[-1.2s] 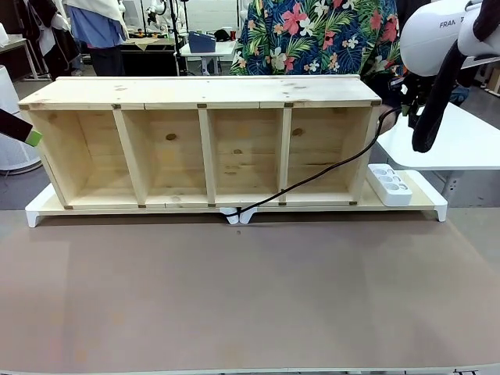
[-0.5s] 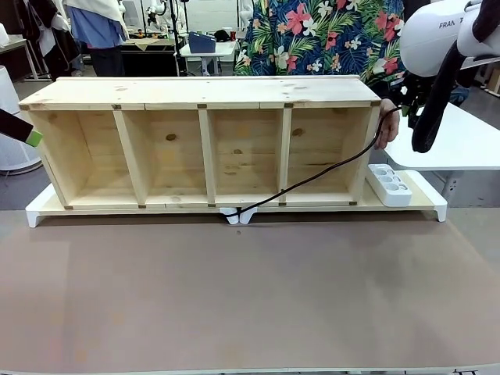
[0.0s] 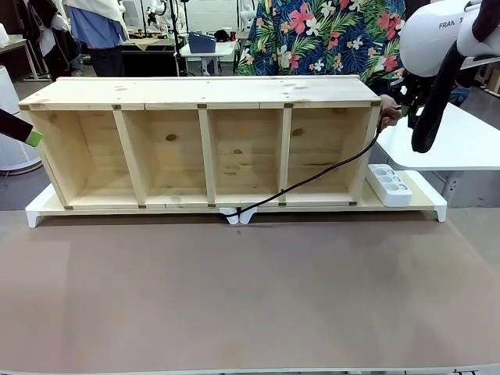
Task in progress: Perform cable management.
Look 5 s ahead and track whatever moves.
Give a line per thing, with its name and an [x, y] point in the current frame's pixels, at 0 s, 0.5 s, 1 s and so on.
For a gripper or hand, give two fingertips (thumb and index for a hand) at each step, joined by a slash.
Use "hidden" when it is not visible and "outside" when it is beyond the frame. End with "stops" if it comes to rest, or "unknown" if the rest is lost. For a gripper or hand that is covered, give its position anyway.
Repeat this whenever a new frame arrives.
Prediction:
black power cable with plug: [337, 165] [337, 165] [339, 165] [341, 168] [342, 169] [350, 179] [371, 203] [385, 227] [392, 248] [392, 255] [380, 256]
human hand: [390, 112]/[400, 115] [390, 112]/[400, 115] [391, 115]/[401, 119] [391, 120]/[400, 125] [397, 121]/[408, 125] [421, 130]/[430, 134] [470, 149]/[474, 156] [498, 160]/[498, 170] outside [468, 125]/[477, 132] [450, 122]/[462, 123]
robot's right gripper: [411, 115]/[405, 116] [414, 116]/[403, 117] [422, 116]/[400, 116] [432, 112]/[392, 113] stops

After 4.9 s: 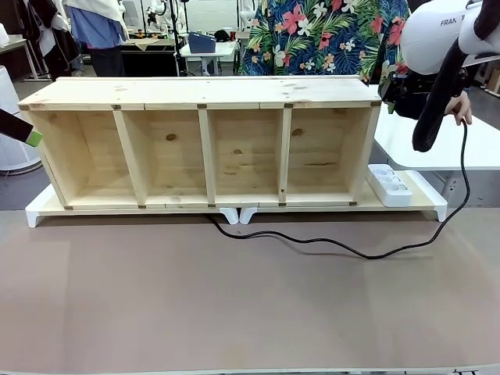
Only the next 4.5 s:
black power cable with plug: [381, 256] [375, 256] [364, 255] [373, 256] stops
human hand: [458, 123]/[470, 123] [418, 115]/[434, 123] [418, 108]/[430, 116] [397, 146]/[393, 154] [391, 159]/[387, 167] [388, 166]/[384, 173] [388, 167]/[385, 174] [388, 168]/[386, 176] outside outside

